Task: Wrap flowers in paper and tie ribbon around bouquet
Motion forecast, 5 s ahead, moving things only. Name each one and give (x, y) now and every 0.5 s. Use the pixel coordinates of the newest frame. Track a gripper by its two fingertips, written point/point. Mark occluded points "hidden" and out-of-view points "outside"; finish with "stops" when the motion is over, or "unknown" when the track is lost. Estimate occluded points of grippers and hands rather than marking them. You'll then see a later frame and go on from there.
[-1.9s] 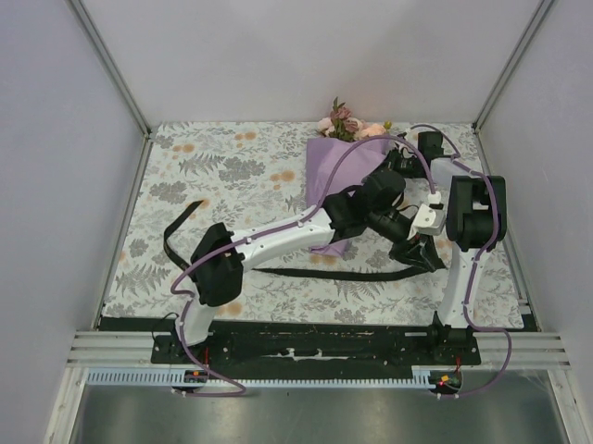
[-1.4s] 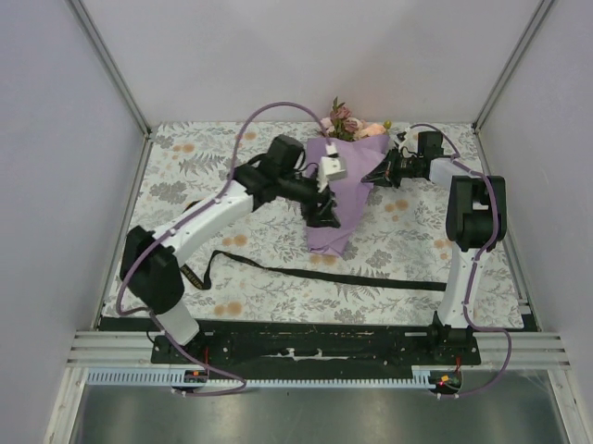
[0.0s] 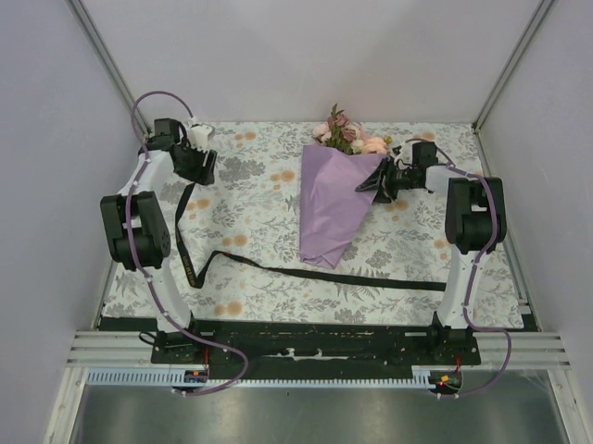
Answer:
flower bouquet in purple paper: (337, 185) (333, 185) (328, 188) (324, 193) (320, 203) (313, 206) (305, 203) stops
black ribbon with gold lettering: (278, 269) (278, 269) (278, 268) (285, 250) (290, 234) (287, 230) (289, 230) (302, 233) (315, 235) (316, 234) (328, 229)
robot's left gripper: (199, 175)/(215, 182) (249, 203)/(258, 215) (261, 262)/(263, 277) (283, 240)/(283, 240) (281, 218)/(282, 219) (246, 195)/(262, 197) (261, 192)/(274, 197) (311, 225)/(318, 229) (312, 228)/(319, 232) stops
robot's right gripper: (356, 190)/(362, 198) (348, 203)/(348, 203) (344, 199)/(344, 199) (341, 208)/(341, 208) (338, 218)/(338, 218) (332, 221)/(332, 221) (318, 207)/(318, 207) (325, 214)/(333, 221) (416, 252)/(433, 246) (425, 278)/(433, 273) (450, 221)/(450, 221)

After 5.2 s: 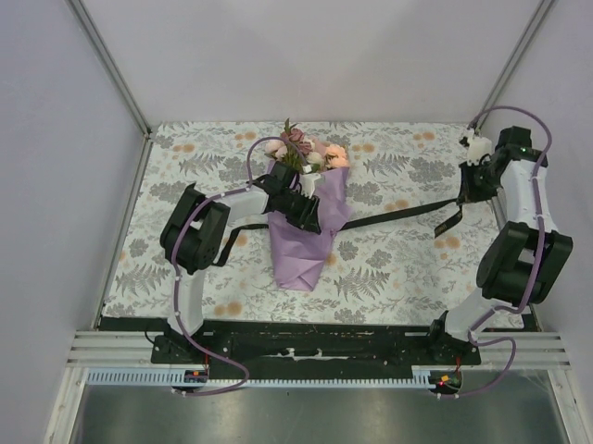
black ribbon with gold lettering: (335, 227) (339, 217) (343, 220) (325, 223) (307, 226) (288, 229) (287, 229) (304, 223) (329, 218) (338, 229) (343, 234)
robot's left gripper: (314, 229)/(320, 233) (316, 230)/(321, 233) (325, 236)/(329, 239) (328, 238)/(332, 241) (306, 210)/(317, 219) (177, 205)/(197, 206) (174, 211)/(185, 212) (241, 174)/(241, 174) (371, 198)/(371, 198) (341, 217)/(345, 230) (315, 248)/(317, 254)
robot's right gripper: (458, 202)/(458, 202) (429, 153)/(429, 153) (384, 164)/(384, 164) (347, 199)/(347, 199) (340, 224)/(340, 224) (341, 225)/(341, 225) (340, 225)/(340, 225) (340, 225)/(340, 225) (338, 222)/(338, 222) (338, 222)/(338, 222) (339, 214)/(339, 214)

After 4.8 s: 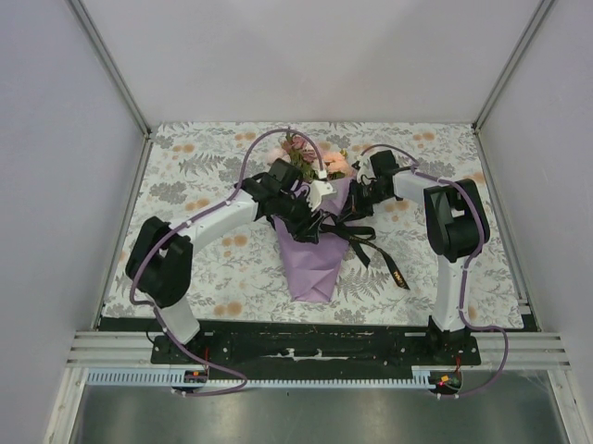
black ribbon with gold lettering: (343, 234) (343, 233) (341, 233) (340, 233) (340, 233) (336, 234) (335, 234) (334, 233) (323, 233) (315, 231) (315, 233)
robot's left gripper: (314, 230)/(319, 242) (316, 254)/(316, 259) (318, 255)/(318, 261) (322, 253)/(321, 258) (322, 253)/(321, 259) (307, 197)/(309, 209) (307, 229)/(305, 239) (303, 227)/(303, 227) (249, 199)/(249, 199) (218, 179)/(218, 179) (225, 240)/(225, 240)
robot's right gripper: (338, 220)/(338, 220) (334, 190)/(334, 190) (299, 201)/(302, 206) (325, 194)/(332, 202) (336, 209)/(338, 210) (344, 218)/(345, 219) stops

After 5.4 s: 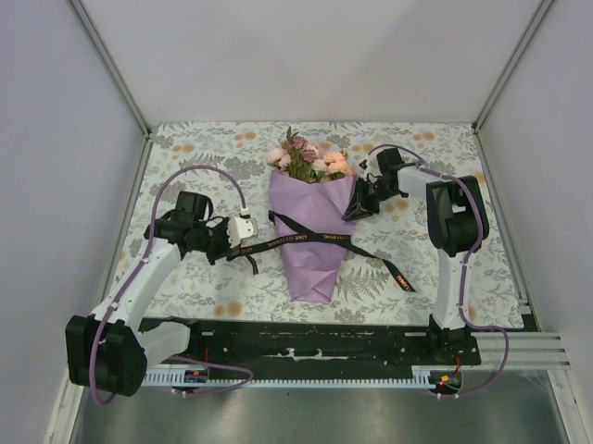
robot's left gripper: (237, 252)/(237, 252) (269, 237)/(269, 237) (282, 226)/(282, 226) (290, 238)/(290, 238) (293, 240)/(293, 240) (294, 239)/(294, 239) (292, 237)/(292, 237) (283, 239)/(283, 239) (282, 233)/(282, 233) (289, 231)/(289, 231) (291, 228)/(291, 228)
robot's right gripper: (345, 219)/(346, 219) (344, 219)/(346, 219) (344, 219)/(346, 219) (341, 219)/(343, 220) (307, 218)/(313, 219) (294, 225)/(301, 225) (293, 229)/(297, 228) (302, 223)/(302, 223) (304, 215)/(304, 215) (303, 224)/(307, 223) (320, 215)/(326, 213)

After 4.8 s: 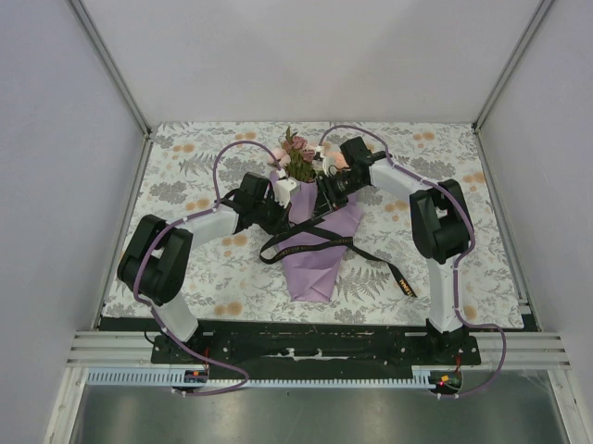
robot's left gripper: (290, 229)/(290, 229) (291, 229)/(291, 229) (291, 230)/(291, 230) (291, 228)/(295, 231) (296, 198)/(304, 208) (308, 193)/(315, 202) (300, 188)/(313, 206) (305, 178)/(314, 200) (314, 188)/(316, 197) (313, 199)/(313, 199) (313, 196)/(313, 196)
robot's right gripper: (312, 218)/(316, 217) (319, 212)/(326, 210) (315, 220)/(320, 219) (321, 210)/(321, 210) (321, 192)/(321, 192) (318, 182)/(318, 182) (319, 183)/(319, 183) (319, 183)/(319, 183) (319, 182)/(319, 182) (348, 183)/(362, 173) (387, 266)/(398, 248)

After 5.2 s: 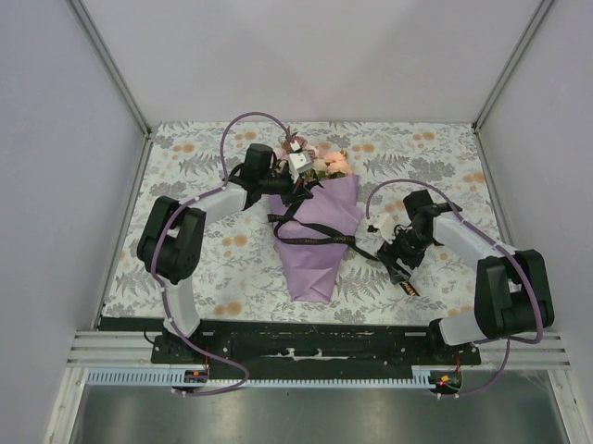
flower bouquet in purple paper: (313, 215) (313, 215) (313, 215) (321, 213) (324, 207) stops
black ribbon with gold lettering: (328, 237) (328, 237) (330, 223) (332, 221) (332, 223) (333, 226) (331, 228) stops
robot's left gripper: (314, 196)/(314, 196) (311, 195)/(311, 195) (272, 177)/(272, 177) (217, 189)/(217, 189) (178, 199)/(178, 199) (174, 197)/(174, 197) (172, 197)/(172, 197) (203, 198)/(203, 198) (200, 179)/(218, 193) (258, 207)/(265, 230) (276, 214)/(279, 239)
robot's right gripper: (392, 281)/(402, 264) (395, 264)/(395, 264) (417, 221)/(417, 221) (454, 232)/(454, 232) (496, 262)/(496, 262) (510, 271)/(510, 271) (499, 265)/(499, 265) (465, 234)/(465, 234) (420, 213)/(438, 200) (372, 257)/(379, 237) (361, 239)/(362, 236)

